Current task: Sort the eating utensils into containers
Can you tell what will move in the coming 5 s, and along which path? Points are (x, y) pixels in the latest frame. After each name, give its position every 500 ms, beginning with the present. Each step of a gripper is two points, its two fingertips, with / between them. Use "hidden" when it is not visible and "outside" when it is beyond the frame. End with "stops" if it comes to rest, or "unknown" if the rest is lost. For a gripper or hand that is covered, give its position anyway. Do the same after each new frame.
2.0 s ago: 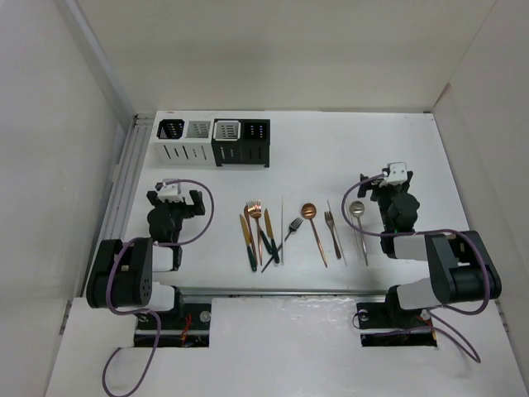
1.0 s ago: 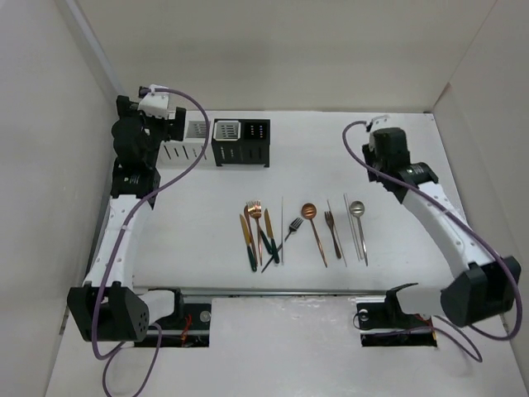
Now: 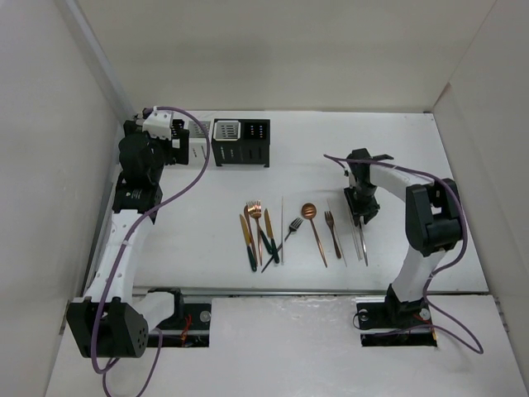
silver spoon: (360, 232) (364, 232) (356, 176) (269, 147) (239, 148) (232, 144) hidden (169, 100) hidden (179, 128) (179, 128)
robot's left gripper: (148, 133)/(184, 139) (147, 133)/(183, 139) (168, 140)/(201, 150) (224, 135)/(247, 157) (230, 136)/(250, 156) (238, 144)/(240, 146) (184, 109)/(187, 110) (171, 95)/(173, 95) (167, 120)/(182, 121) (151, 109)/(181, 111) (150, 109)/(180, 110)
robot's right gripper: (357, 225)/(365, 224) (362, 225)/(362, 225) (363, 174)/(363, 174) (257, 135)/(257, 135) (234, 140)/(234, 140) (230, 136)/(235, 134) (256, 110)/(274, 104) (273, 117)/(290, 114) (322, 153)/(343, 153) (360, 202)/(363, 202) (355, 222)/(358, 222)

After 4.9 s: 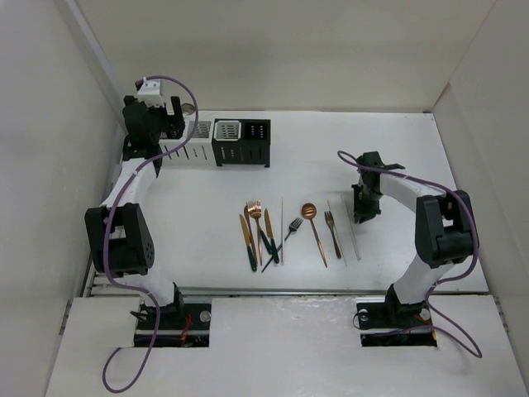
white chopstick: (352, 226) (350, 227) (350, 227) (350, 227) (350, 227) (351, 227) (352, 227) (353, 226) (357, 205) (314, 143) (272, 121)
robot's left gripper: (149, 108)/(180, 109) (151, 111)/(181, 112) (151, 111)/(181, 112) (150, 112)/(181, 113) (150, 113)/(181, 114) (150, 113)/(181, 114) (150, 113)/(181, 114) (151, 114)/(181, 115) (163, 117)/(190, 122) (238, 121)/(255, 140) (256, 121)/(271, 140)
robot's right gripper: (356, 222)/(359, 222) (351, 223)/(356, 223) (350, 225)/(354, 225) (349, 227)/(353, 228) (350, 226)/(354, 227) (351, 227)/(355, 227) (353, 226)/(356, 227) (353, 227)/(353, 227) (358, 206)/(358, 206) (313, 137)/(313, 137) (264, 126)/(264, 126)

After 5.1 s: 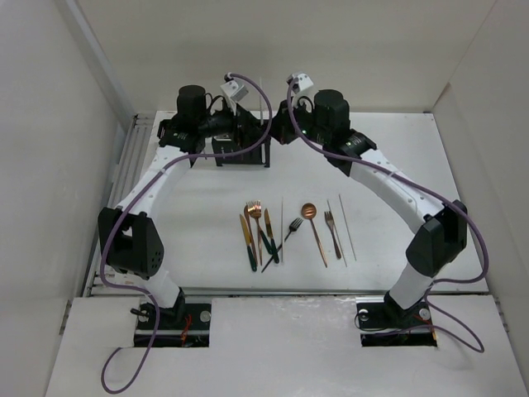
white chopstick: (262, 116) (257, 116) (236, 94) (250, 102) (254, 119) (249, 126) (249, 127) (249, 127) hidden (249, 127) (249, 127)
white chopstick: (347, 227) (347, 227) (347, 227) (347, 227) (347, 227) (347, 227) (349, 227) (352, 202) (311, 126) (290, 123) (273, 101)
robot's left gripper: (258, 120)/(271, 137) (261, 126)/(263, 128) (239, 102)/(240, 104) (254, 111)/(256, 112) (253, 123)/(265, 129) (236, 104)/(255, 111) (221, 94)/(242, 100) (243, 109)/(261, 120) (291, 134)/(299, 152) (296, 134)/(298, 139) (280, 114)/(282, 116)
robot's right gripper: (261, 126)/(261, 126) (254, 121)/(267, 113) (284, 120)/(303, 114) (318, 152)/(340, 151) (336, 181)/(356, 181) (343, 222)/(356, 222) (349, 223)/(349, 223) (352, 196)/(352, 196) (304, 122)/(304, 122) (289, 122)/(289, 122) (280, 125)/(300, 121)

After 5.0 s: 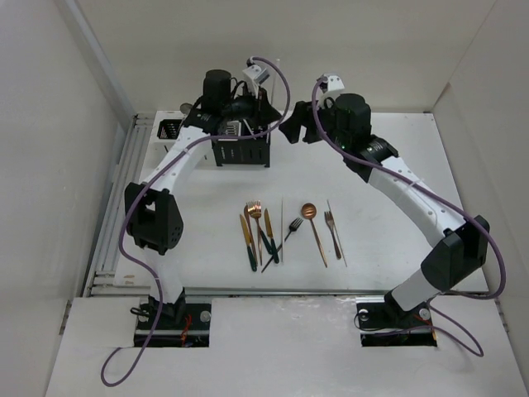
white chopstick: (273, 100) (252, 97) (259, 116) (263, 124) stops
white chopstick: (337, 232) (337, 232) (337, 232) (337, 232) (337, 232) (337, 232) (337, 232) (336, 220) (319, 131) (286, 127) (274, 118)
robot's left gripper: (280, 114)/(281, 116) (258, 102)/(260, 103) (258, 121)/(265, 125) (249, 120)/(261, 125) (234, 101)/(249, 108) (235, 106)/(249, 113) (232, 108)/(247, 114) (236, 109)/(252, 119) (277, 130)/(286, 149) (286, 122)/(294, 138) (285, 122)/(286, 123)
robot's right gripper: (280, 125)/(300, 121) (301, 123)/(321, 121) (310, 140)/(332, 138) (337, 212)/(343, 211) (334, 228)/(339, 228) (337, 229)/(342, 228) (329, 222)/(335, 221) (334, 211)/(334, 211) (320, 121)/(320, 121) (287, 115)/(287, 115) (276, 118)/(287, 116)

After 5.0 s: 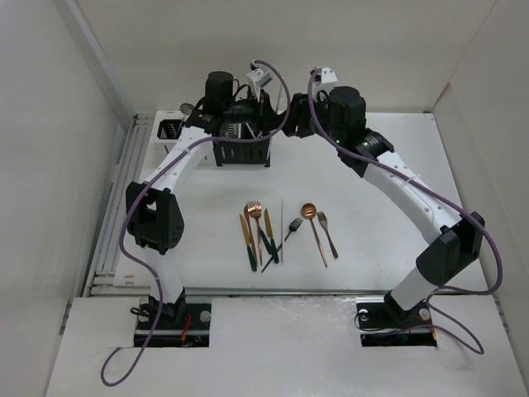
white chopstick: (274, 118) (255, 101) (261, 119) (264, 126) stops
small brown fork: (328, 234) (328, 234) (328, 234) (328, 234) (328, 234) (327, 228) (314, 178) (266, 137) (261, 141) (274, 132) (275, 132)
robot's left gripper: (285, 122)/(286, 123) (261, 95)/(263, 96) (257, 103)/(266, 108) (228, 92)/(246, 96) (176, 95)/(201, 94) (158, 117)/(184, 114) (170, 119)/(199, 118) (240, 124)/(259, 131) (254, 132)/(268, 138) (238, 125)/(255, 133) (262, 132)/(275, 143)
robot's right gripper: (275, 118)/(287, 116) (297, 118)/(316, 116) (301, 118)/(321, 115) (328, 198)/(340, 196) (325, 243)/(336, 240) (332, 244)/(332, 244) (320, 181)/(320, 181) (267, 152)/(267, 152) (258, 155)/(258, 155) (272, 146)/(272, 146) (271, 148)/(271, 148)

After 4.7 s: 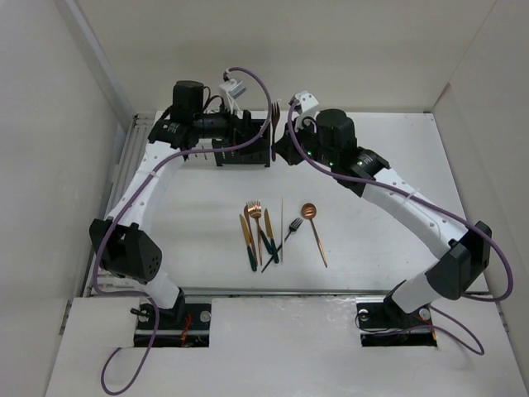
small brown fork: (275, 131) (274, 133) (274, 133) (242, 111) (226, 100) (229, 116) (231, 130) (231, 131) (231, 131) hidden hidden
copper spoon: (315, 233) (315, 233) (315, 233) (315, 233) (315, 233) (315, 233) (315, 233) (315, 233) (315, 232) (319, 198) (286, 143)
robot's left gripper: (255, 135)/(269, 147) (267, 132)/(278, 140) (275, 132)/(281, 135) (268, 124)/(270, 124) (225, 100)/(227, 100) (225, 113)/(235, 116) (196, 96)/(227, 103) (174, 101)/(210, 101) (179, 119)/(214, 120) (215, 134)/(242, 144) (263, 150)/(281, 168)
robot's right gripper: (273, 146)/(273, 146) (272, 148)/(272, 148) (271, 148)/(271, 148) (259, 155)/(281, 143) (274, 146)/(297, 135) (298, 173)/(321, 165) (320, 174)/(347, 168) (314, 233)/(330, 228) (313, 227)/(315, 226) (324, 209)/(324, 209) (285, 133)/(285, 133)

